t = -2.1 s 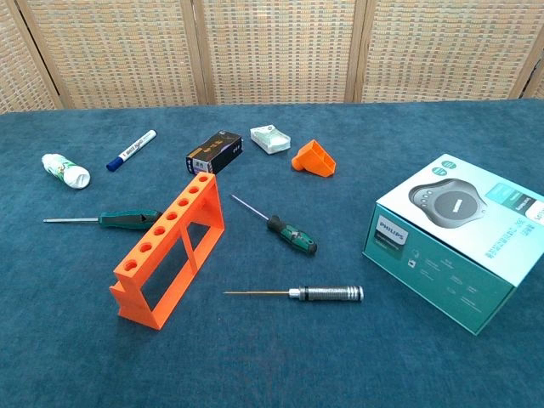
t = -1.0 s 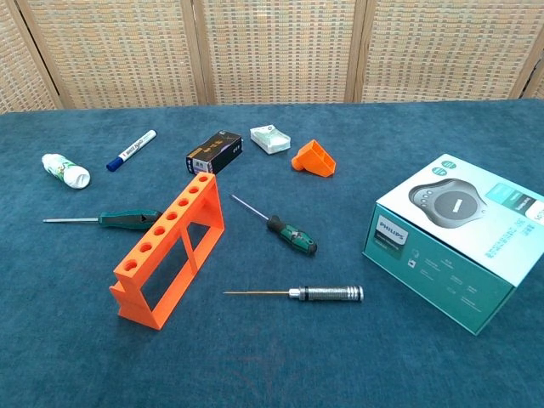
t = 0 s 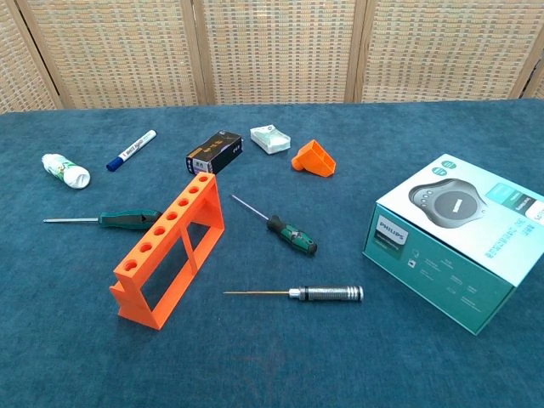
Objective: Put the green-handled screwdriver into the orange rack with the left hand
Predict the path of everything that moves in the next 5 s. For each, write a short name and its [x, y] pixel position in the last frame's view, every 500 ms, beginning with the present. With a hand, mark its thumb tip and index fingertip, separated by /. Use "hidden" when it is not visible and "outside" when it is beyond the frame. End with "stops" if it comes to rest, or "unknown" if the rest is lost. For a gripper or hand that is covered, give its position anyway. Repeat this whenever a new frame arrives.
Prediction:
large green-and-black screwdriver: [114, 220] [114, 220] [114, 220] [114, 220] [114, 220] [114, 220] [114, 220] [114, 221] [121, 204] [135, 150] [117, 86]
five-fingered robot hand: outside [39, 201]/[58, 160] [64, 211]/[81, 173] [89, 222]/[104, 187] [115, 228]/[125, 200] [120, 228]/[129, 202] [132, 229]/[141, 205] [134, 233]/[139, 212] [140, 213]/[142, 191] [143, 155]/[139, 123] [125, 81]/[107, 47]

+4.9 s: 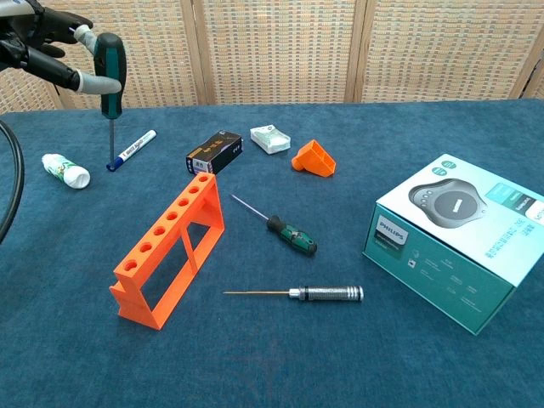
large green-and-black screwdriver: [110, 90] [141, 71] [182, 74] [176, 78] [176, 84] [177, 99] [175, 127] [170, 150] [173, 167] [174, 177] [179, 177]
five-fingered robot hand: [120, 87]/[102, 53] [147, 57]/[126, 23] [188, 56]/[167, 25] [182, 61]/[161, 29] [183, 69]/[162, 36] [183, 84]/[164, 52] [178, 114]/[159, 83] [169, 142]/[150, 110] [171, 160]/[152, 130] [172, 170]/[154, 140] [172, 164]/[161, 134]

